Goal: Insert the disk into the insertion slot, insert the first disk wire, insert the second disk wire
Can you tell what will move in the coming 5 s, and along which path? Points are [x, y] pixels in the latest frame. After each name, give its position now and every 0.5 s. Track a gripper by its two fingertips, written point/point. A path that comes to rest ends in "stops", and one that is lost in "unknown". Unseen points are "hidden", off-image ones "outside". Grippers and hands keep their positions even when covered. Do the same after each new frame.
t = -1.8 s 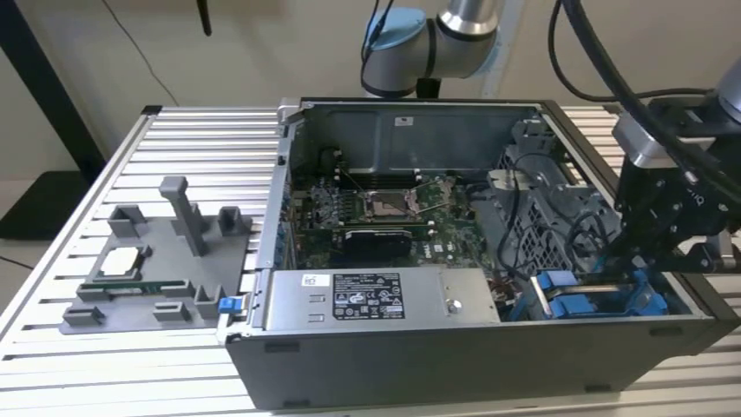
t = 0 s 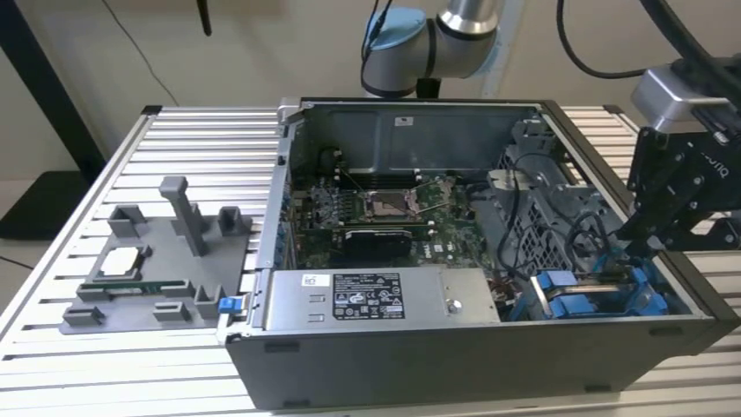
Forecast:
gripper: [618, 202]/[663, 276] [631, 202]/[678, 275] [646, 203]/[694, 276] [652, 206]/[701, 279] [648, 208]/[696, 281] [645, 209]/[691, 282] [642, 208]/[687, 280] [640, 209]/[683, 281] [650, 249]/[650, 249] stops

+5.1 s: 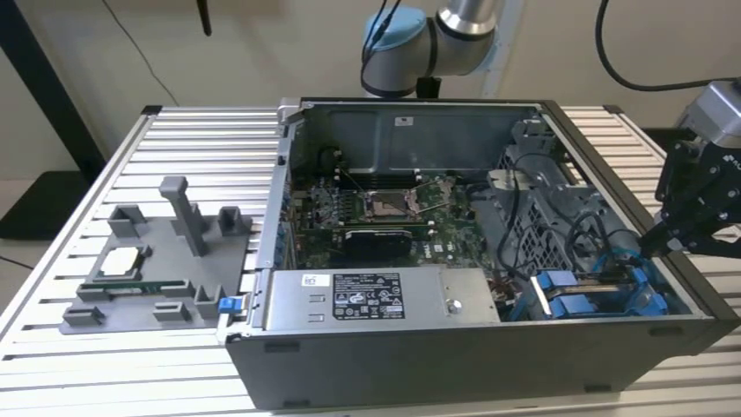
gripper: [649, 248]/[649, 248] [650, 247]/[650, 247] [653, 244]/[653, 244] [654, 242]/[654, 242] [654, 242]/[654, 242] [655, 240]/[655, 240] [658, 237]/[658, 237] [659, 234]/[659, 234] stops

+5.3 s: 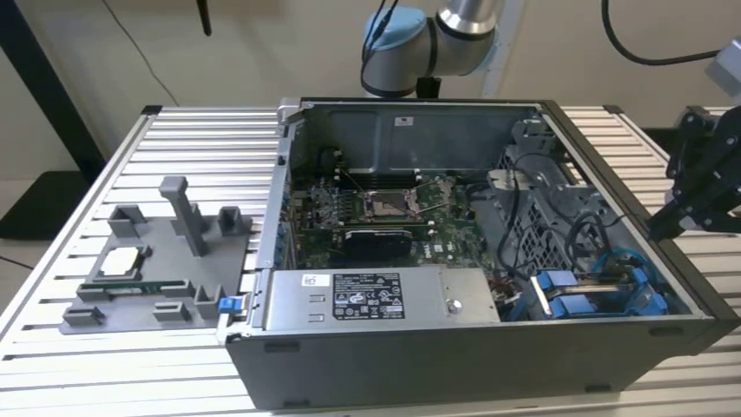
black disk power cable: [595, 233] [595, 232] [595, 232] [595, 232] [594, 232] [593, 232] [590, 232] [585, 234] [582, 235] stops
gripper: [659, 229]/[659, 229] [659, 229]/[659, 229] [658, 228]/[658, 228] [658, 227]/[658, 227] [656, 227]/[656, 227] [653, 226]/[653, 226] [644, 229]/[644, 229] [628, 231]/[628, 231] [613, 230]/[613, 230] [603, 233]/[603, 233] [596, 238]/[596, 238]

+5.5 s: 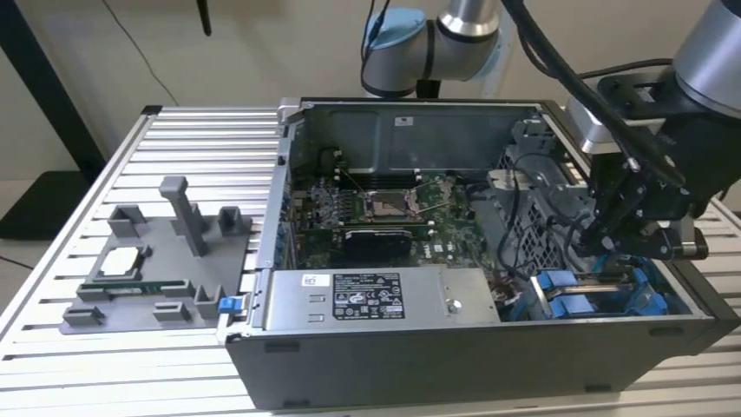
gripper: [592, 245]/[592, 245] [590, 251]/[590, 251] [595, 256]/[595, 256] [598, 263]/[598, 263] stops

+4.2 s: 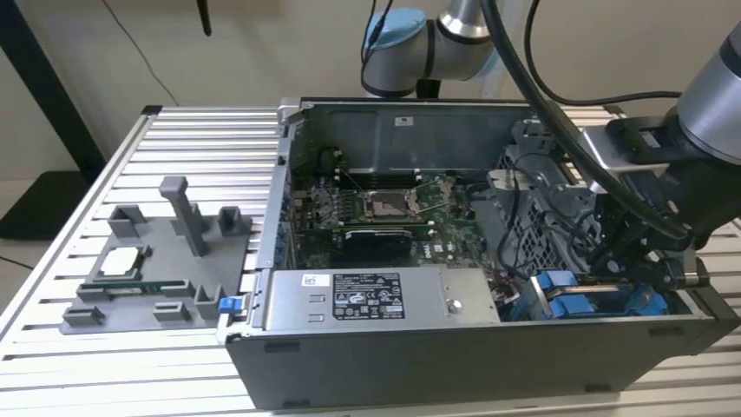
gripper: [598, 266]/[598, 266] [597, 267]/[597, 267] [597, 267]/[597, 267] [597, 267]/[597, 267] [597, 266]/[597, 266] [596, 268]/[596, 268] [585, 229]/[619, 304] [593, 216]/[629, 292] [600, 205]/[639, 282] [606, 196]/[647, 274] [608, 193]/[649, 271]

